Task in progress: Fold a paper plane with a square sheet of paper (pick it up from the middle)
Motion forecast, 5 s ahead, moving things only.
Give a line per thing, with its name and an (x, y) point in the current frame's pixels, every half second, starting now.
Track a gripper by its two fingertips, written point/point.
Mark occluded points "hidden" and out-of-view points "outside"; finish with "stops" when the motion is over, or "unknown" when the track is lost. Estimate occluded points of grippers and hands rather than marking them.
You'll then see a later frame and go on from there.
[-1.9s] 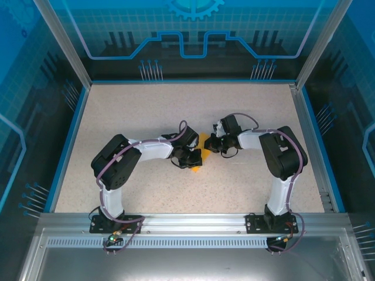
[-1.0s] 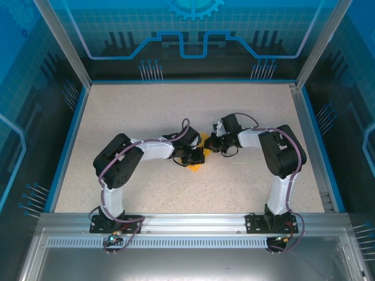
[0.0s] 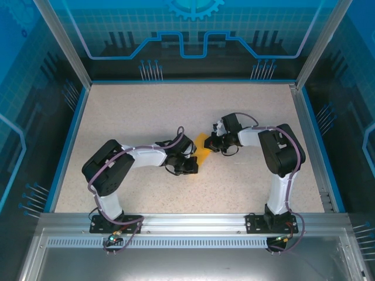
folded orange paper: (197, 152) (199, 152) (199, 152) (193, 155) (188, 157) stops
robot's left gripper: (196, 173)/(196, 173) (187, 158)/(191, 157) (166, 156)/(176, 150) (167, 159)/(179, 153) (171, 167)/(183, 160) (173, 172)/(184, 166) (177, 170)/(187, 164) (185, 160)/(194, 155) (189, 157)/(197, 152) (189, 159)/(196, 155) (189, 158)/(194, 155)
robot's right gripper: (204, 148)/(204, 148) (205, 145)/(206, 145) (203, 141)/(213, 143) (191, 147)/(201, 146) (189, 147)/(198, 146) (189, 147)/(198, 146) (190, 146)/(198, 146) (190, 146)/(198, 146) (190, 146)/(198, 147) (194, 147)/(199, 149) (200, 154)/(205, 156)

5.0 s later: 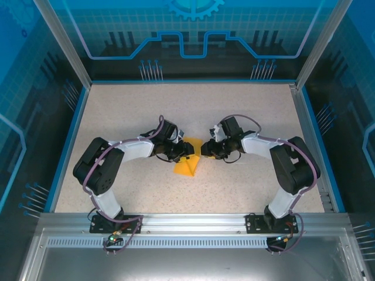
robot's right gripper: (200, 154)/(205, 156) (198, 157)/(200, 158) (198, 157)/(199, 157) (197, 156)/(198, 156) (197, 156)/(198, 156) (198, 156)/(201, 156) (195, 157)/(200, 158) stops

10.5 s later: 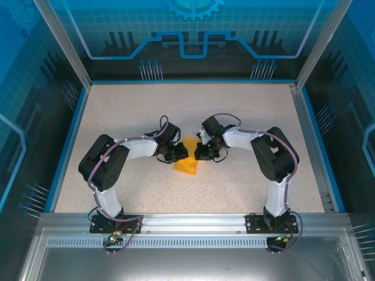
robot's left gripper: (183, 158)/(186, 157) (180, 156)/(183, 154) (180, 149)/(183, 148) (186, 158)/(187, 157) stops
robot's right gripper: (197, 160)/(198, 160) (197, 160)/(198, 160) (197, 160)/(198, 160) (197, 160)/(198, 160) (195, 157)/(196, 157) (188, 167)/(189, 166) (190, 170)/(190, 170) (192, 172)/(193, 172) (193, 173)/(193, 173) (190, 169)/(191, 168) (191, 171)/(192, 171)

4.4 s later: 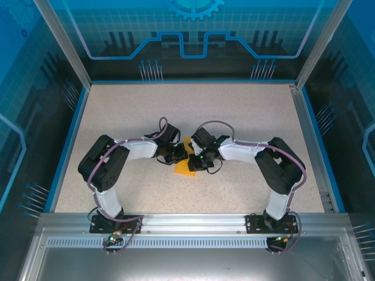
robot's left gripper: (185, 160)/(186, 159) (185, 160)/(186, 159) (185, 160)/(186, 159) (185, 160)/(186, 159) (185, 159)/(186, 159) (185, 160)/(186, 159) (186, 160)/(187, 159) (185, 161)/(187, 160) (191, 163)/(192, 162) (190, 167)/(191, 166) (188, 166)/(189, 165)

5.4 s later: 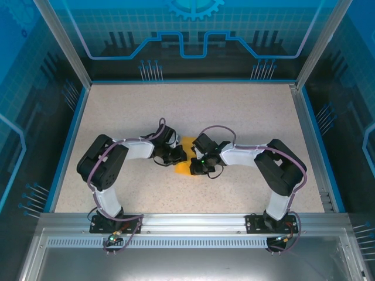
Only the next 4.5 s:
folded orange paper: (187, 156) (187, 155) (187, 155) (188, 156) (188, 156) (189, 154) (189, 155) (188, 154) (187, 152) (185, 138)
robot's left gripper: (185, 161)/(186, 160) (178, 153)/(179, 153) (168, 142)/(172, 140) (167, 154)/(175, 149) (176, 156)/(182, 152) (180, 161)/(185, 157) (183, 158)/(188, 155) (185, 157)/(189, 154) (188, 155)/(188, 155) (185, 139)/(186, 139)
robot's right gripper: (194, 174)/(195, 174) (194, 174)/(194, 174) (192, 170)/(195, 170) (196, 150)/(204, 151) (195, 156)/(198, 156) (197, 155)/(198, 155) (197, 156)/(198, 156) (199, 157)/(200, 157) (200, 147)/(211, 149) (223, 141)/(242, 144)

